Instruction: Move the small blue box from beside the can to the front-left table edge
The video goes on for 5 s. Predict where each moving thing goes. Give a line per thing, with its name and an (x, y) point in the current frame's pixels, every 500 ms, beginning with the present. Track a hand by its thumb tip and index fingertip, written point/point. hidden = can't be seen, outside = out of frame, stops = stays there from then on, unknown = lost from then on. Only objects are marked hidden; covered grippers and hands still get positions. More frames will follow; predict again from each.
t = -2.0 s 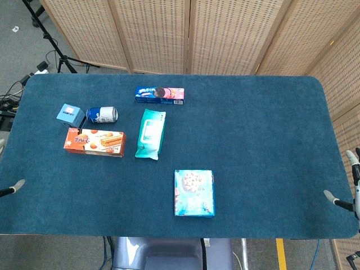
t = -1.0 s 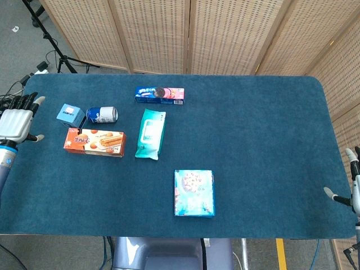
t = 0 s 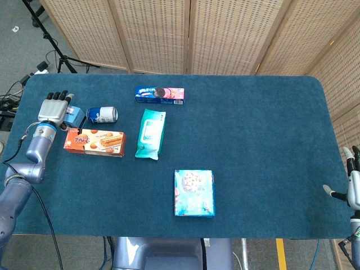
small light-blue box: (71, 117) (71, 115) (67, 112) (63, 147) (62, 178) (70, 180) (76, 183) (75, 184) (74, 186) (67, 196) (53, 210)
left robot hand: (68, 129)/(73, 94) (70, 126)/(72, 102) (64, 124)/(65, 99) (56, 158)/(63, 134) (56, 190)/(61, 163) (61, 192)/(64, 156) (62, 193)/(69, 155) (67, 194)/(80, 161) (67, 198)/(80, 171) (62, 207)/(74, 183) (52, 215)/(61, 192)
right robot hand: (323, 185)/(344, 147) (323, 185)/(344, 147) (322, 186)/(343, 148) (322, 188)/(344, 148) (324, 189)/(347, 150) (328, 189)/(353, 150) stops

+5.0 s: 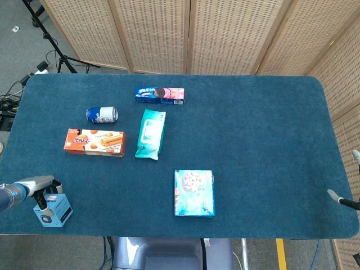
small light-blue box: (53, 210) (69, 179) (73, 178) (73, 178) (73, 178) (73, 178) (72, 177) (73, 177) (91, 186) (90, 209) (75, 212)
left robot hand: (52, 215)/(61, 192) (60, 184)/(66, 154) (53, 181)/(55, 143) (73, 186)/(68, 151) (81, 186)/(72, 153) (80, 182)/(69, 152) (80, 182)/(74, 156) (80, 179)/(78, 162) (93, 190)/(99, 176) (89, 209)/(100, 197) (72, 208)/(87, 198)

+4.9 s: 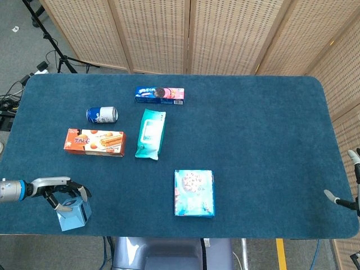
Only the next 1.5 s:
small light-blue box: (74, 214) (77, 204) (79, 197) (79, 197)
left robot hand: (71, 210)/(86, 201) (76, 202)/(93, 185) (76, 194)/(93, 168) (71, 187)/(86, 156)

